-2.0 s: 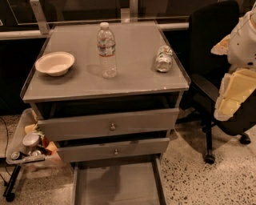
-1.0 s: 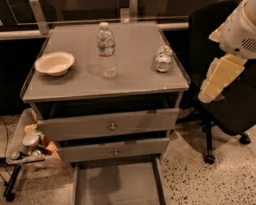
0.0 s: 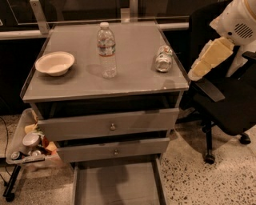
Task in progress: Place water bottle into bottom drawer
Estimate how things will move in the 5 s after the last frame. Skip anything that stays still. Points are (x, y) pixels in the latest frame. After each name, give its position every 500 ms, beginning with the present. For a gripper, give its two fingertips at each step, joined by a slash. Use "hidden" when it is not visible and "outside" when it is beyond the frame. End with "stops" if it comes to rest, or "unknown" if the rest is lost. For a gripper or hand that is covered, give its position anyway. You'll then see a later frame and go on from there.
gripper with yellow fingers: (192, 77)/(211, 25) (181, 72)/(201, 26) (170, 70)/(188, 29) (157, 68)/(173, 33) (139, 65)/(153, 34) (123, 63)/(135, 34) (116, 63)/(126, 36) (114, 62)/(126, 36) (108, 58)/(120, 32) (103, 58)/(115, 34) (100, 58)/(112, 34)

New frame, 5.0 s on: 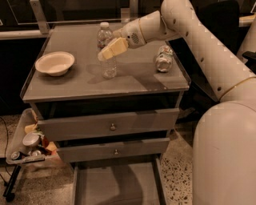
clear plastic water bottle: (107, 51) (107, 51) (107, 50) (107, 50) (107, 50) (110, 50) (116, 50) (120, 60) (122, 78) (124, 83) (127, 100)
gripper with yellow fingers: (100, 58)/(112, 34) (95, 58)/(107, 37) (94, 55)/(102, 42) (95, 54)/(101, 43) (95, 53)/(100, 45) (97, 52)/(101, 45) (102, 52)/(106, 44) (105, 62)/(111, 53) (107, 79)/(113, 69) (109, 84)/(114, 74) (110, 99)/(117, 89)

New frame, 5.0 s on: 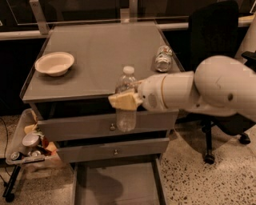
clear plastic water bottle: (127, 100) (127, 117) (127, 134) (126, 147) (125, 153) (128, 158) (129, 161) (130, 160) (130, 161) (130, 165) (129, 167)
gripper with yellow fingers: (110, 99)/(117, 89) (110, 115)/(119, 105) (110, 131)/(120, 120) (110, 143)/(121, 133) (111, 150)/(121, 140) (115, 154)/(125, 145) (117, 158)/(126, 149) (118, 157)/(128, 149) (120, 157)/(129, 150) (120, 162)/(129, 155) (119, 163)/(128, 157)

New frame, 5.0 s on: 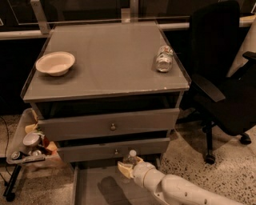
clear plastic water bottle: (129, 167) (126, 170) (124, 171) (125, 171) (125, 171) (124, 173) (124, 176) (124, 178) (124, 179) stops
gripper with yellow fingers: (119, 163)/(128, 157) (117, 164)/(127, 159) (116, 165)/(127, 160) (116, 165)/(127, 160) (116, 165)/(128, 160) (116, 168)/(127, 163) (116, 171)/(128, 167) (117, 174)/(128, 169) (118, 175)/(129, 170) (117, 176)/(129, 172) (117, 177)/(129, 173)

